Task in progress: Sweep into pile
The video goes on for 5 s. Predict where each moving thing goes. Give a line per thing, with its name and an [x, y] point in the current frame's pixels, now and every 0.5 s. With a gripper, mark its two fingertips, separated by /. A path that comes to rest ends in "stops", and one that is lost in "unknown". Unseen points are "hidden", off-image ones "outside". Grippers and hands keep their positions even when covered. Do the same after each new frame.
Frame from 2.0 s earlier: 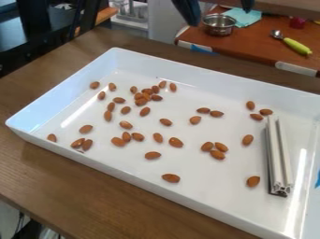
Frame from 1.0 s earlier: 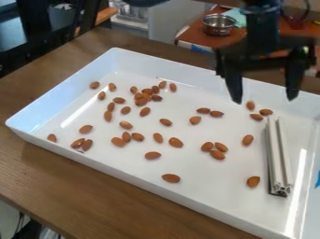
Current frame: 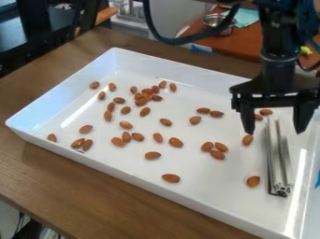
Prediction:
silver aluminium bar: [278, 156] [278, 156] [274, 157] [253, 154] [194, 134] [137, 119] [106, 103] [142, 106] [207, 120] [262, 132] [278, 136]
brown almonds: [154, 119] [154, 119] [154, 119] [153, 119] [147, 117] [132, 113] [117, 110] [114, 109] stops
black robot gripper: [250, 134]/[299, 133] [254, 145]/[302, 145] [257, 149]/[291, 149] [242, 148]/[267, 149] [187, 129]/[209, 130] [133, 112]/[152, 117] [103, 96]/[121, 101] [136, 100]/[157, 104] [199, 114]/[221, 117] [251, 126]/[275, 128] [266, 132]/[290, 135]

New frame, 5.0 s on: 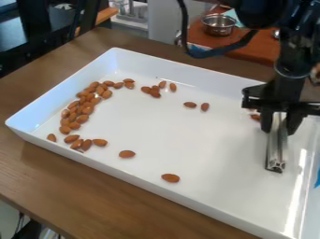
silver aluminium bar: [278, 136] [276, 131] [234, 118] [172, 104] [129, 90] [101, 95] [111, 101] [161, 97] [218, 142] [205, 157] [168, 142]
brown almonds: [114, 109] [114, 109] [110, 108] [104, 107] [94, 105] [83, 109] [77, 117] [78, 114] stops
black robot gripper: [266, 132]/[290, 135] [265, 128]/[288, 130] [226, 115]/[247, 117] [167, 101]/[185, 103] [125, 85]/[142, 88] [94, 91]/[113, 94] [101, 102]/[122, 101] [149, 99]/[171, 94] [205, 135]/[230, 133] [195, 151]/[218, 150] [161, 135]/[183, 138]

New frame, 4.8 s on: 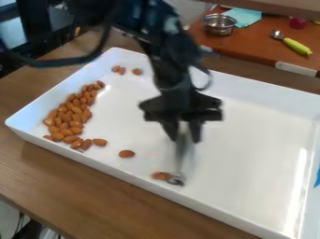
silver aluminium bar: [181, 147] [148, 135] [114, 123] [113, 116] [112, 109] [132, 113] [162, 148] [152, 150] [115, 138] [110, 125] [127, 111]
brown almonds: [78, 114] [77, 114] [76, 114] [75, 114] [74, 114] [74, 114] [74, 114] [72, 114] [69, 115] stops
black robot gripper: [174, 141]/[196, 142] [142, 127]/[162, 130] [110, 114]/[129, 119] [108, 107]/[128, 111] [106, 100]/[128, 103] [126, 105]/[149, 107] [158, 138]/[181, 139] [148, 141]/[169, 143] [113, 130]/[132, 135] [109, 116]/[128, 121] [125, 100]/[146, 105]

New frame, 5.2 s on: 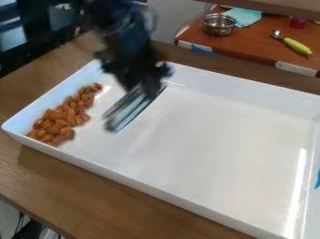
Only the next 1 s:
silver aluminium bar: [134, 105] [203, 106] [237, 138]
black robot gripper: [131, 93]/[153, 98] [196, 101]/[220, 104] [228, 130]/[253, 135]

